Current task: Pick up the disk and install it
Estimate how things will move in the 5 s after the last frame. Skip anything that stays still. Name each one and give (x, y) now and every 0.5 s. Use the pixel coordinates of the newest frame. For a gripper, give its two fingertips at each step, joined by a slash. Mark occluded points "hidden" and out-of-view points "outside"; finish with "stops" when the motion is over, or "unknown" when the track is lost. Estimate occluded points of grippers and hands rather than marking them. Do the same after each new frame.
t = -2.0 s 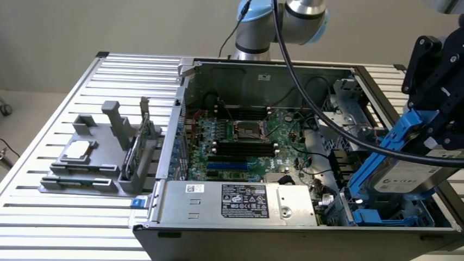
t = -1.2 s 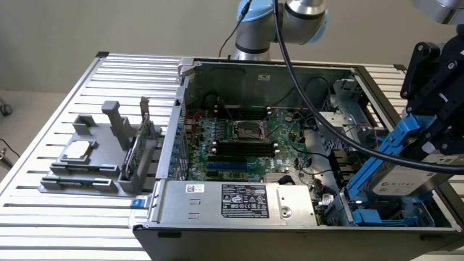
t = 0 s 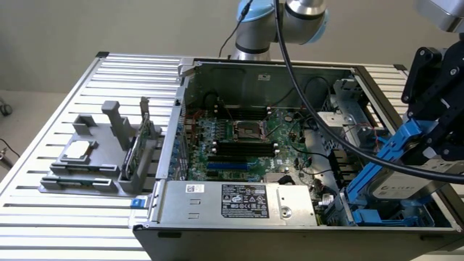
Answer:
hard disk in blue caddy: (410, 165) (410, 166) (410, 166) (410, 167) (409, 167) (408, 168) (408, 169) (406, 171) (405, 172) (403, 174) (402, 176)
gripper: (399, 151)/(408, 167) (398, 152)/(407, 168) (398, 152)/(408, 169) (398, 153)/(408, 169) (397, 154)/(407, 170) (397, 155)/(407, 171) (396, 156)/(405, 172) (394, 157)/(404, 173) (393, 158)/(402, 175) (391, 160)/(400, 176) (390, 162)/(398, 178)

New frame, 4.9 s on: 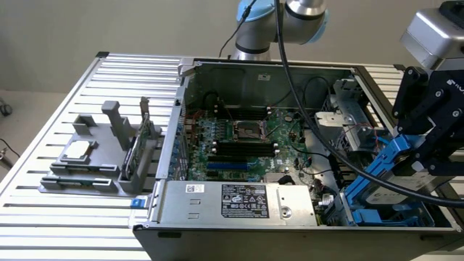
hard disk in blue caddy: (402, 175) (401, 178) (399, 179) (398, 181) (393, 187) (387, 192) (382, 197) (377, 203) stops
gripper: (390, 161)/(399, 177) (388, 163)/(397, 180) (387, 165)/(395, 182) (385, 167)/(393, 183) (383, 168)/(392, 185) (382, 166)/(393, 188) (384, 167)/(395, 189) (385, 173)/(393, 189) (388, 183)/(389, 185) (389, 187)/(389, 188) (389, 190)/(389, 191)

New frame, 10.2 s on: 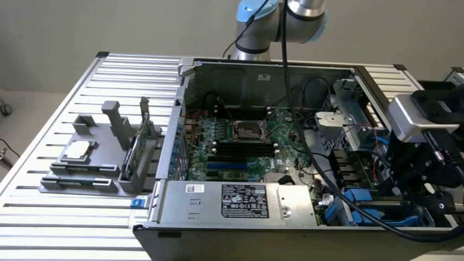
gripper: (383, 195)/(384, 196) (384, 195)/(384, 195) (385, 194)/(385, 195) (386, 193)/(386, 194) (387, 192)/(387, 193) (389, 191)/(389, 191) stops

